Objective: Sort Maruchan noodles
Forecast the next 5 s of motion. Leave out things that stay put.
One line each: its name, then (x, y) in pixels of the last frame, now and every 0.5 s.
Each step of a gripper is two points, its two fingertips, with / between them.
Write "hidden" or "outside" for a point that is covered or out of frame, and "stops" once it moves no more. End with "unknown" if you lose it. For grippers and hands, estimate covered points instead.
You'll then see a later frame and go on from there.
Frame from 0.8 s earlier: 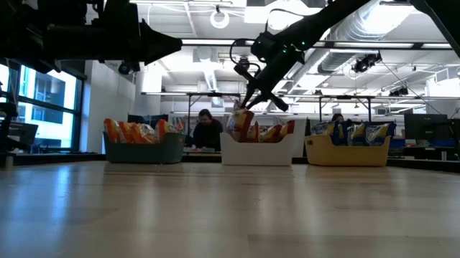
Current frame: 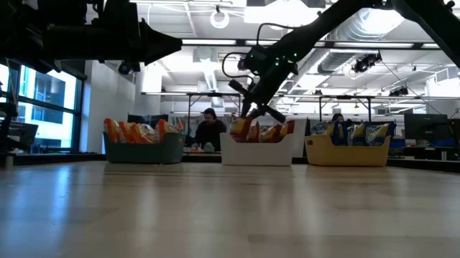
robot's left gripper: (182, 47)/(183, 44) (182, 47)/(183, 44) (182, 46)/(183, 43) (183, 46)/(184, 42) (183, 46)/(184, 42) (182, 44)/(183, 41) (182, 44)/(183, 41) (172, 37)/(172, 34) (159, 39)/(159, 39) (137, 45)/(137, 45) (116, 62)/(116, 62)
robot's right gripper: (238, 126)/(238, 126) (231, 114)/(239, 120) (235, 118)/(238, 119) (227, 106)/(227, 106) (230, 126)/(230, 126) (226, 125)/(226, 125) (223, 94)/(223, 94) (262, 74)/(262, 74) (301, 60)/(301, 60) (334, 72)/(334, 72) (345, 71)/(345, 71)

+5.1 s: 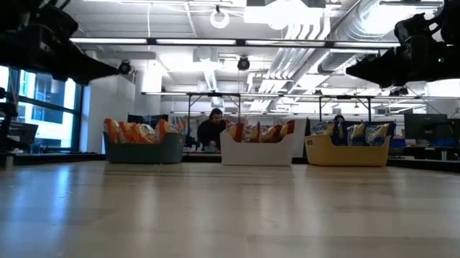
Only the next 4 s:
robot's left gripper: (117, 69)/(117, 69) (123, 63)/(123, 63) (127, 72)/(127, 72) stops
robot's right gripper: (346, 71)/(346, 71) (347, 78)/(347, 78) (347, 84)/(347, 84) (345, 90)/(345, 90) stops

